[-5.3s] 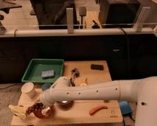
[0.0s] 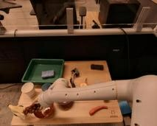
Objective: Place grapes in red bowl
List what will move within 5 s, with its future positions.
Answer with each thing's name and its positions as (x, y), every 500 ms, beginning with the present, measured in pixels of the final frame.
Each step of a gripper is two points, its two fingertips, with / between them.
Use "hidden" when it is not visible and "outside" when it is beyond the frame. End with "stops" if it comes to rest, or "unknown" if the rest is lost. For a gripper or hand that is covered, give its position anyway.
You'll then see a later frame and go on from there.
bunch of purple grapes: (33, 109) (32, 109) (32, 108) (32, 108) (31, 108) (31, 108) (31, 108) (30, 108) stops
robot's right gripper: (37, 109)/(31, 103) (37, 109)/(31, 103) (37, 109)/(31, 103) (37, 109)/(30, 103) (36, 109)/(30, 103) (36, 109)/(30, 103) (36, 110)/(29, 102) (35, 110)/(29, 102) (35, 110)/(28, 102) (34, 110)/(29, 102) (34, 110)/(28, 102)

